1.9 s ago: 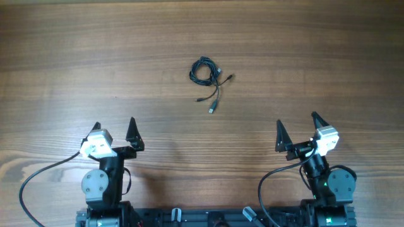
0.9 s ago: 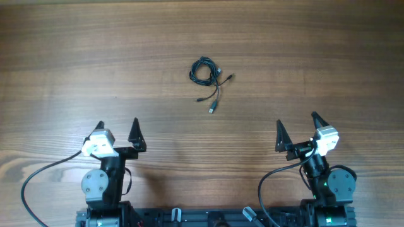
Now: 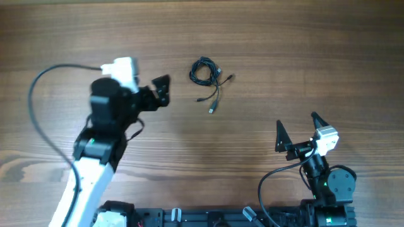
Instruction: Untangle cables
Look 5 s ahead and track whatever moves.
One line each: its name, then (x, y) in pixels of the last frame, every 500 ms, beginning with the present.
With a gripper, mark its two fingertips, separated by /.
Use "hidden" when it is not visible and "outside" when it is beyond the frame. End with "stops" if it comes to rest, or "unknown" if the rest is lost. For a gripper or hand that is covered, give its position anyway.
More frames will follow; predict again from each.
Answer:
tangled black cables: (207, 76) (207, 76) (207, 76) (203, 81) (192, 94) (184, 104) (184, 104) (181, 98) (177, 89) (176, 83) (191, 86)
robot's left gripper: (138, 79)/(167, 77) (166, 61)/(193, 60) (190, 62)/(207, 66) (192, 77)/(192, 77) (161, 95)/(190, 90) (155, 114)/(176, 95) (162, 103)/(186, 98) (166, 96)/(166, 96) (156, 85)/(157, 85) (160, 83)/(161, 83) (174, 86)/(175, 86)
robot's right gripper: (279, 121)/(311, 113) (279, 121)/(311, 113) (279, 121)/(311, 113) (279, 121)/(311, 113) (279, 121)/(311, 113) (279, 121)/(311, 113) (279, 121)/(311, 113) (279, 121)/(311, 113) (279, 121)/(311, 113) (278, 118)/(292, 120) (226, 106)/(225, 114)

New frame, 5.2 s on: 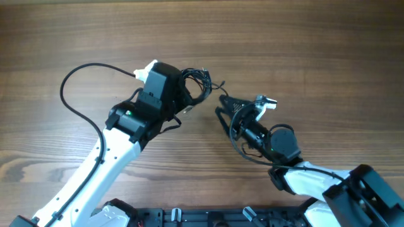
tangled black cables: (197, 87) (199, 92) (198, 89) (191, 80) (204, 91) (204, 80) (208, 81) (213, 85) (212, 82) (212, 89) (212, 96)
robot's left gripper: (182, 92)/(182, 92) (184, 100)/(184, 99) (188, 104)/(188, 104) (175, 87)/(175, 87) (187, 94)/(187, 94) (188, 82)/(188, 82) (196, 81)/(196, 81) (200, 87)/(201, 87) (201, 81)/(201, 81) (193, 87)/(193, 87) (185, 70)/(187, 71)
robot's right gripper: (221, 98)/(217, 109) (231, 85)/(226, 95) (227, 83)/(220, 96) (224, 79)/(214, 99) (222, 80)/(222, 80) (220, 75)/(220, 75) (211, 79)/(211, 79) (227, 73)/(227, 73) (209, 86)/(229, 85) (211, 97)/(233, 88) (217, 96)/(218, 95)

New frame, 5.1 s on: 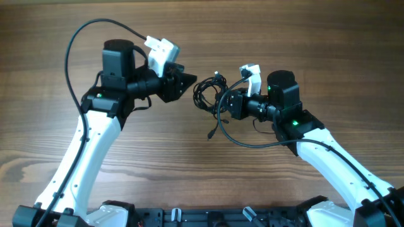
tangled black cables: (211, 98) (213, 98) (214, 99) (209, 102) (202, 92) (197, 81) (195, 78) (202, 79) (209, 81) (206, 81) (198, 85)
robot's left gripper: (185, 69)/(196, 78) (200, 85)/(202, 87) (211, 96)/(215, 100) (173, 80)/(196, 89) (195, 93)/(196, 93) (185, 78)/(185, 78) (177, 73)/(177, 73) (197, 77)/(197, 77) (212, 88)/(212, 88) (212, 87)/(212, 87) (191, 78)/(191, 78)
robot's right gripper: (217, 96)/(218, 95) (217, 96)/(218, 96) (218, 96)/(219, 96) (214, 98)/(215, 97) (206, 104)/(208, 102) (195, 101)/(208, 92) (198, 89)/(198, 89) (204, 81)/(204, 81) (209, 76)/(210, 76) (209, 69)/(210, 70) (199, 76)/(209, 79)

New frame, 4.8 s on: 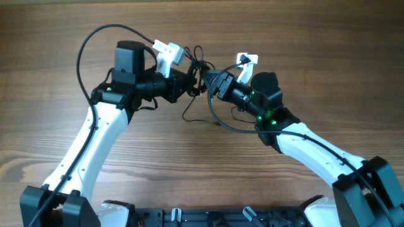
tangled black cables: (198, 80) (199, 91) (229, 114) (237, 117) (244, 112) (224, 115) (226, 103) (229, 98) (231, 97) (229, 102) (227, 109)
robot's left gripper: (195, 80)/(195, 80) (189, 91)/(189, 91) (216, 112)/(216, 112) (228, 116)/(228, 116) (233, 119)/(233, 119) (222, 111)/(222, 111) (219, 97)/(219, 97) (230, 99)/(230, 99) (225, 108)/(225, 108) (200, 83)/(200, 83) (175, 67)/(180, 67)
robot's right gripper: (202, 71)/(210, 75) (230, 74)/(239, 67) (229, 87)/(232, 74) (225, 86)/(230, 74) (274, 56)/(289, 61) (272, 75)/(285, 88) (233, 76)/(234, 104) (227, 69)/(223, 96) (250, 46)/(250, 46) (253, 81)/(253, 81) (259, 90)/(259, 90)

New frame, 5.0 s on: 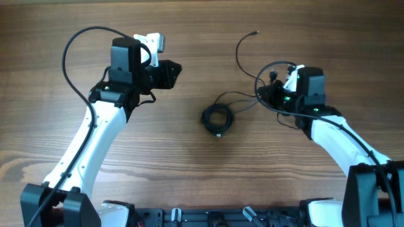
tangled black cables: (227, 109) (223, 110) (222, 111) (216, 109) (205, 95) (206, 96) (204, 84) (201, 94) (200, 98) stops
robot's left gripper: (175, 67)/(180, 67) (185, 109)/(202, 101) (195, 127)/(201, 123) (190, 119)/(190, 119) (180, 97)/(180, 97) (181, 99)/(181, 99) (177, 100)/(190, 87) (185, 98)/(200, 98) (178, 99)/(194, 100) (157, 91)/(176, 86) (174, 81)/(194, 78)
robot's right gripper: (259, 90)/(259, 90) (246, 80)/(263, 95) (246, 88)/(264, 104) (241, 90)/(258, 104) (211, 105)/(229, 118) (197, 99)/(203, 116) (205, 88)/(205, 89) (205, 98)/(205, 97) (204, 100)/(205, 100) (204, 101)/(205, 101) (204, 105)/(204, 105)

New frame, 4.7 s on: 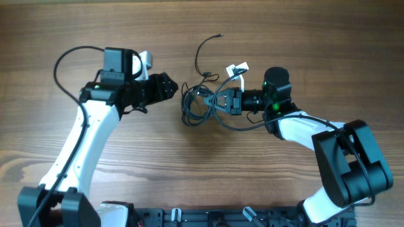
robot's left gripper: (159, 92)/(177, 87) (180, 83)/(200, 81) (159, 100)/(170, 88) (188, 90)/(198, 76) (185, 77)/(194, 65) (173, 95)/(194, 98) (165, 95)/(187, 99) (168, 97)/(190, 102) (175, 99)/(196, 104) (175, 97)/(199, 104) (169, 94)/(192, 101)

